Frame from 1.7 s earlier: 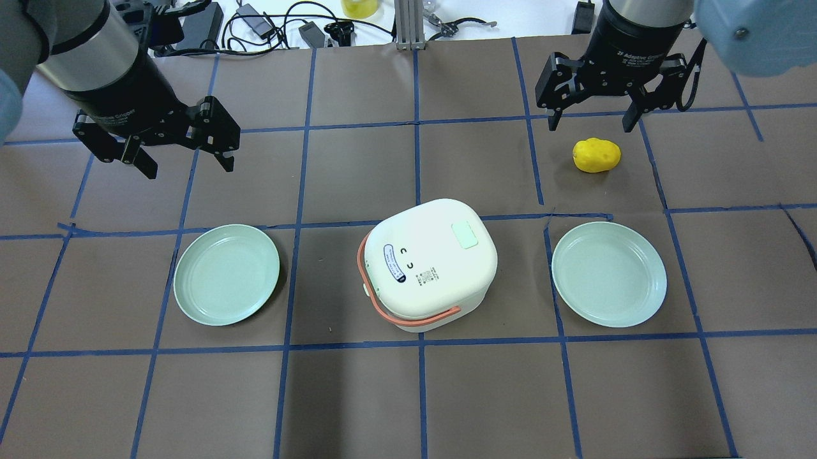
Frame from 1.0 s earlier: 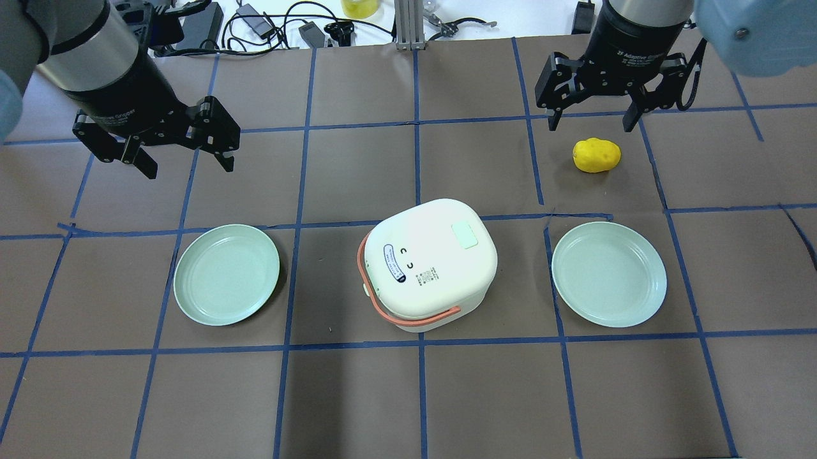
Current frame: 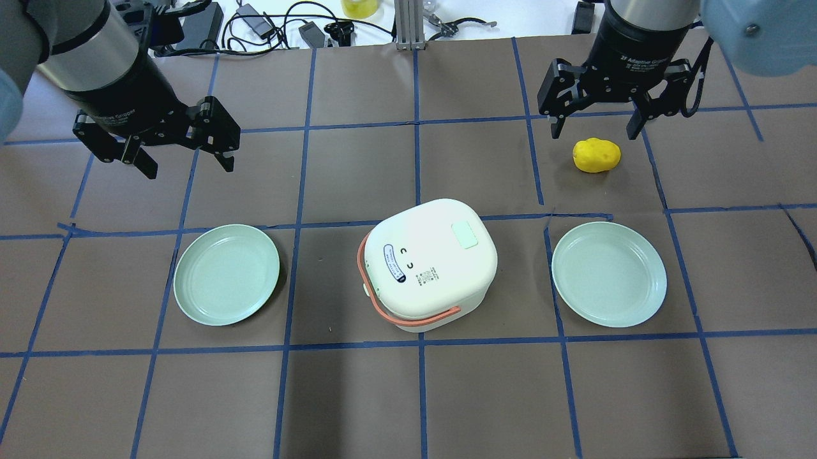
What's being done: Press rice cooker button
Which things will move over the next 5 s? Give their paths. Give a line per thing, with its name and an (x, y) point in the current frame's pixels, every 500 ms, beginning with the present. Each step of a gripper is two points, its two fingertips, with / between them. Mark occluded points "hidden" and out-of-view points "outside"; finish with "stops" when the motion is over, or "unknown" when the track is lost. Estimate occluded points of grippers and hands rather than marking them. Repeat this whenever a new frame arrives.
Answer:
robot's right gripper: (558, 133)/(628, 134) (558, 135)/(628, 136) (552, 136)/(621, 138) (548, 148)/(584, 149) (523, 168)/(540, 169) (507, 192)/(508, 192) (482, 215)/(482, 215) (472, 220)/(472, 220) (471, 229)/(472, 229) (465, 230)/(465, 230) (464, 232)/(464, 232)

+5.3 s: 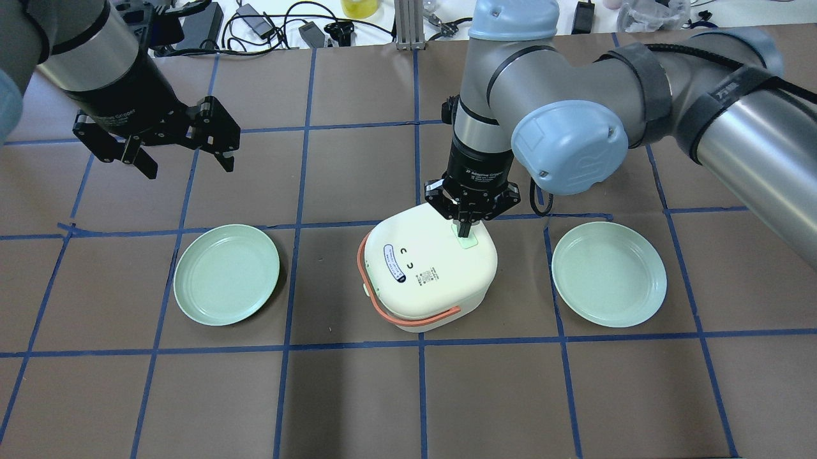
white rice cooker lid: (430, 259) (430, 259) (430, 259) (430, 259) (430, 259) (428, 258) (409, 255) (390, 252) (377, 250) stops
robot's right gripper: (464, 232)/(464, 232) (464, 232)/(464, 232) (464, 233)/(464, 233) (463, 234)/(463, 234) (463, 234)/(463, 234) (463, 232)/(463, 232) (462, 207)/(462, 207) (465, 158)/(470, 160) (496, 125)/(546, 134) (523, 124)/(592, 126) (534, 123)/(603, 124)

